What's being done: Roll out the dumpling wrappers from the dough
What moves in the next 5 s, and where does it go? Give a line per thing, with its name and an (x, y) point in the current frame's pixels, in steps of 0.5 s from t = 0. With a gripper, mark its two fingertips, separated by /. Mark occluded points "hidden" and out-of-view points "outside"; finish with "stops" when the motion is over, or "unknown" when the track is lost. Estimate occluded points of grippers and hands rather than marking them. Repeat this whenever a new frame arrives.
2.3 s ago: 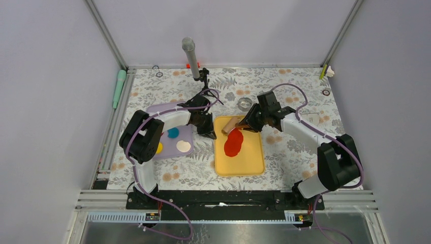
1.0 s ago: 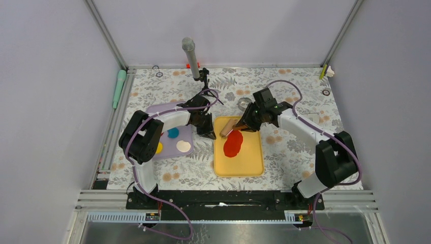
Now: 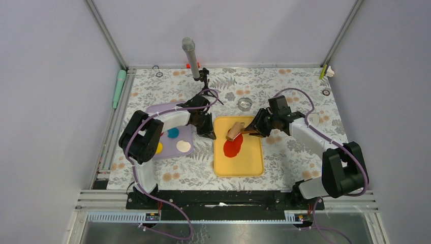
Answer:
wooden roller: (240, 131) (237, 129) (234, 126) (237, 128) (242, 132) (248, 134) (245, 133) (239, 130) stops
robot's right gripper: (246, 131)/(251, 134) (245, 125)/(250, 128) (237, 123)/(241, 126) (243, 128)/(247, 131) (248, 133)/(252, 137) (253, 136)/(258, 139) (250, 131)/(254, 135) (241, 128)/(245, 132) (238, 126)/(242, 130) (245, 131)/(250, 134) (241, 125)/(245, 129)

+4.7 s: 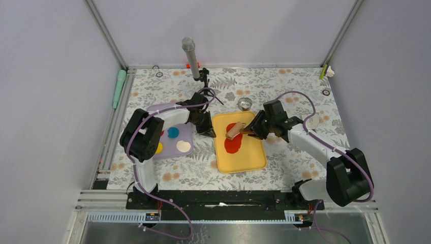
wooden roller: (241, 131) (237, 126) (248, 135) (250, 138) (241, 137) (236, 135) (233, 134) (232, 133) (237, 135) (246, 137) (245, 137)
robot's right gripper: (245, 130)/(249, 134) (240, 125)/(244, 129) (252, 134)/(256, 138) (255, 137)/(260, 140) (243, 135)/(248, 138) (240, 133)/(245, 135) (238, 131)/(243, 134) (235, 130)/(240, 132) (243, 133)/(248, 135) (252, 136)/(257, 138) (252, 136)/(257, 137)

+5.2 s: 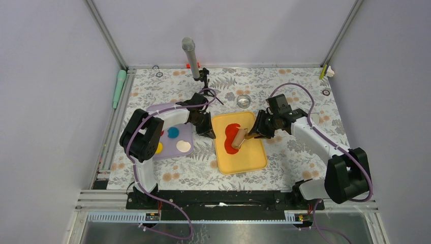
wooden roller: (245, 137) (235, 129) (232, 126) (234, 127) (236, 127) (236, 128) (236, 128) (235, 128) (232, 128) (227, 129) (228, 129)
robot's right gripper: (249, 134)/(254, 137) (240, 126)/(244, 129) (236, 124)/(240, 126) (238, 120)/(243, 122) (237, 123)/(242, 125) (245, 130)/(250, 132) (242, 128)/(247, 131) (238, 126)/(243, 128) (236, 128)/(242, 130) (230, 127)/(235, 129) (231, 129)/(236, 131)

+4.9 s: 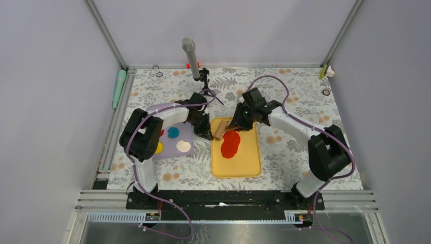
wooden roller: (228, 129) (232, 132) (238, 135) (250, 134) (232, 138) (238, 141) (240, 142) (234, 138) (244, 141) (233, 135) (237, 135)
robot's right gripper: (230, 127)/(235, 129) (236, 133)/(241, 135) (243, 134)/(248, 137) (253, 132)/(258, 134) (235, 135)/(240, 137) (244, 140)/(249, 142) (245, 140)/(250, 143) (238, 136)/(243, 138) (250, 140)/(255, 142) (237, 132)/(241, 135) (241, 134)/(246, 136)

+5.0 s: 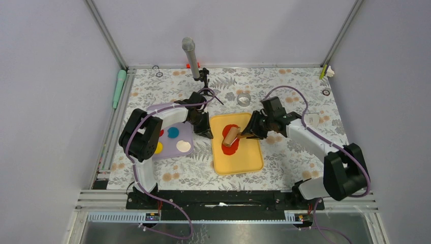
red dough: (230, 140) (231, 140) (231, 141) (232, 141) (232, 142) (234, 141) (237, 139) stops
wooden roller: (238, 135) (235, 139) (232, 142) (235, 145) (247, 146) (262, 134) (278, 117) (292, 104) (290, 110) (288, 114) (288, 114)
robot's left gripper: (212, 137)/(212, 137) (212, 138)/(213, 137) (212, 138)/(213, 138) (213, 138)/(213, 138) (213, 138)/(213, 138) (214, 138)/(214, 138) (219, 133)/(223, 132) (213, 129)/(223, 127) (210, 132)/(223, 130) (209, 128)/(223, 127) (194, 120)/(211, 120)
robot's right gripper: (243, 134)/(248, 137) (259, 138)/(264, 140) (238, 138)/(243, 139) (238, 144)/(243, 145) (248, 148)/(254, 149) (275, 118)/(280, 121) (287, 118)/(291, 121) (293, 105)/(296, 110) (290, 110)/(298, 125) (295, 113)/(309, 127) (247, 97)/(262, 104)

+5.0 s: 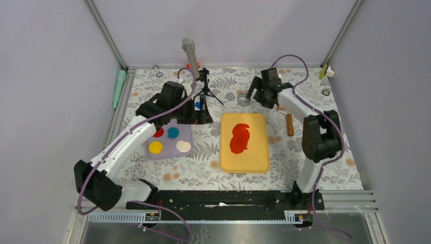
metal ring cutter: (244, 99) (244, 99) (244, 99) (248, 103) (242, 130) (242, 140) stops
robot's left gripper: (195, 120)/(212, 120) (186, 122)/(204, 120) (186, 123)/(204, 122) (186, 124)/(204, 122) (192, 125)/(209, 122) (194, 125)/(211, 122) (195, 125)/(211, 122) (195, 125)/(211, 122) (195, 125)/(212, 123) (208, 139)/(223, 138) (223, 137)/(232, 136)
robot's right gripper: (248, 98)/(263, 104) (246, 96)/(254, 100) (250, 100)/(251, 101) (255, 104)/(255, 104) (249, 139)/(249, 139) (249, 139)/(249, 139) (248, 139)/(248, 139) (248, 139)/(248, 139) (246, 138)/(250, 139) (243, 126)/(255, 128) (249, 139)/(253, 140)

